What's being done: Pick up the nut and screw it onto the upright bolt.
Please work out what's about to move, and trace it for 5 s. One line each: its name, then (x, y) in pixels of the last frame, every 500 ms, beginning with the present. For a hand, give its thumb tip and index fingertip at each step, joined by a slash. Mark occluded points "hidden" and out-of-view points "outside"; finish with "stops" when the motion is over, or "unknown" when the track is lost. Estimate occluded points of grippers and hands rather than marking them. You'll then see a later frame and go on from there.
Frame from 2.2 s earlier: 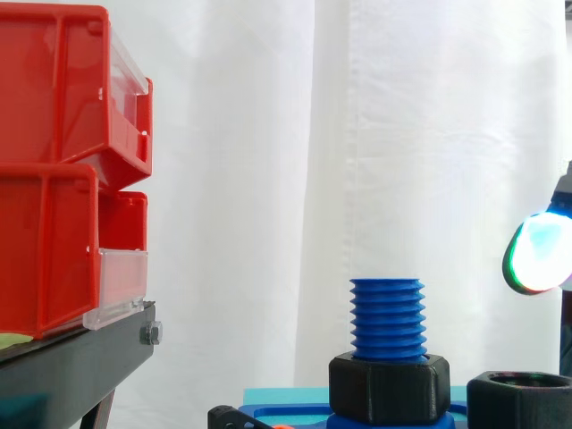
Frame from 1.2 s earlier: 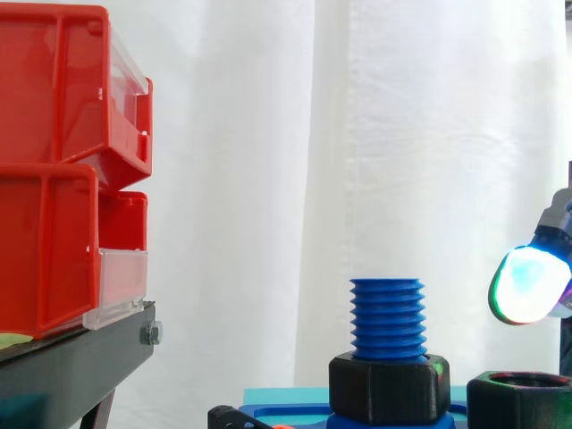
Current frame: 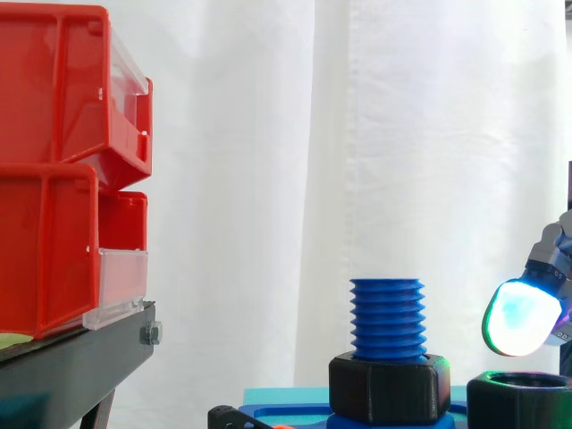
black hex nut: (530, 407) (533, 409) (537, 412) (540, 411) (534, 402) (555, 308) (515, 188) (440, 87) (397, 165) (382, 224) (383, 235)
robot hand with glowing fingertips: (570, 317)/(509, 336) (570, 349)/(500, 355) (570, 395)/(492, 386) (570, 412)/(503, 390) (570, 391)/(495, 382) (570, 287)/(508, 317) (539, 155)/(466, 222) (488, 43)/(392, 135) (440, 128)/(354, 196) (424, 190)/(341, 244) (424, 203)/(343, 253)

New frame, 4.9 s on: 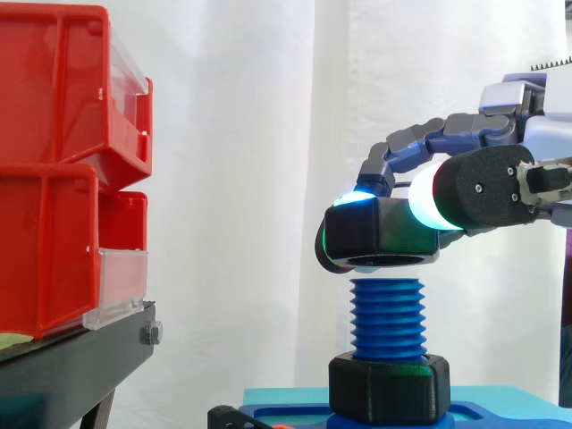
black hex nut: (382, 232) (386, 242) (390, 248) (389, 248) (383, 254) (382, 256) (385, 255) (385, 254) (381, 256) (380, 255) (376, 254)
robot hand with glowing fingertips: (423, 200)/(342, 250) (428, 212)/(346, 260) (435, 221)/(347, 266) (435, 221)/(345, 265) (426, 223)/(343, 277) (424, 223)/(342, 280) (427, 225)/(341, 278) (428, 226)/(340, 278) (427, 228)/(341, 280) (426, 225)/(339, 275) (425, 226)/(331, 258)

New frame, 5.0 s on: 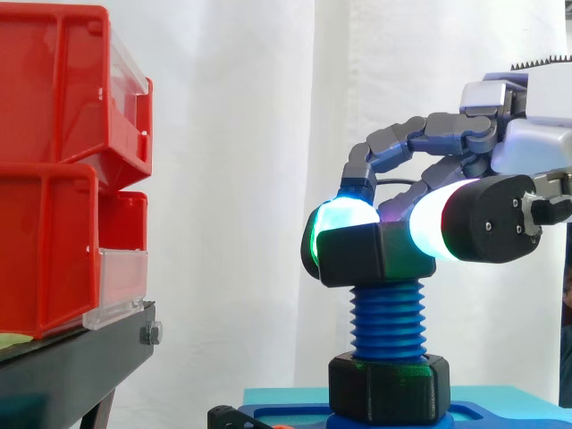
black hex nut: (376, 254) (379, 256) (390, 275) (391, 276) (387, 276) stops
robot hand with glowing fingertips: (425, 226)/(331, 258) (429, 231)/(333, 265) (446, 259)/(341, 290) (450, 262)/(342, 290) (439, 245)/(324, 273) (429, 206)/(307, 258) (426, 153)/(294, 235) (424, 98)/(281, 210) (422, 42)/(269, 185) (419, 13)/(263, 166) (423, 27)/(260, 182)

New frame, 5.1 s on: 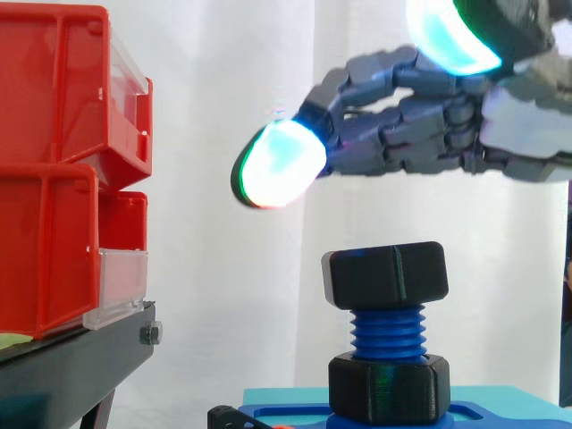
black hex nut: (385, 276) (385, 276) (385, 276) (385, 276) (388, 276) (394, 276) (399, 276) (398, 277) (392, 279) (388, 281) (388, 281)
robot hand with glowing fingertips: (425, 31)/(259, 187) (397, 69)/(250, 234) (402, 74)/(259, 244) (407, 79)/(267, 254) (405, 90)/(278, 259) (400, 106)/(289, 262) (395, 121)/(301, 264) (393, 129)/(315, 263) (393, 132)/(330, 259) (392, 124)/(329, 245) (388, 73)/(273, 199)

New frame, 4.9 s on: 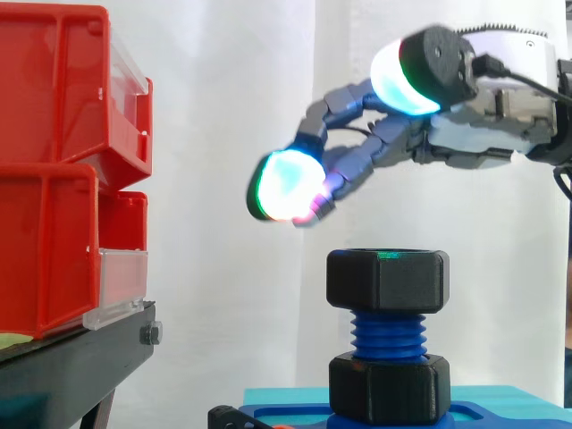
robot hand with glowing fingertips: (386, 80)/(277, 200) (395, 46)/(257, 193) (418, 64)/(268, 231) (424, 81)/(288, 243) (427, 97)/(303, 253) (418, 111)/(305, 252) (418, 136)/(321, 259) (416, 159)/(339, 268) (403, 137)/(290, 246) (396, 125)/(251, 240) (410, 149)/(255, 285)

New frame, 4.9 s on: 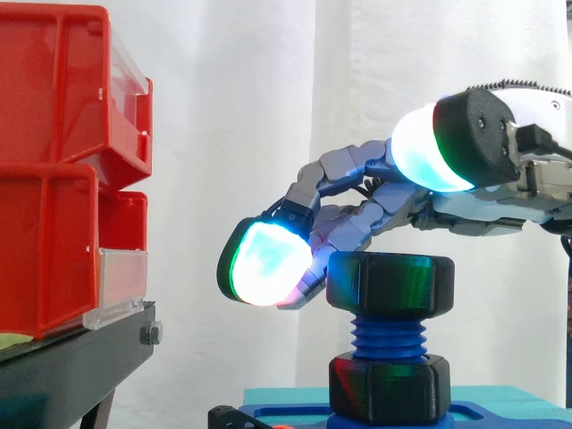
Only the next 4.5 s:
robot hand with glowing fingertips: (408, 150)/(254, 284) (416, 147)/(262, 290) (413, 149)/(286, 292) (407, 163)/(307, 291) (405, 161)/(317, 285) (399, 138)/(304, 262) (399, 124)/(277, 249) (409, 130)/(258, 267) (418, 132)/(257, 278) (419, 144)/(271, 283)

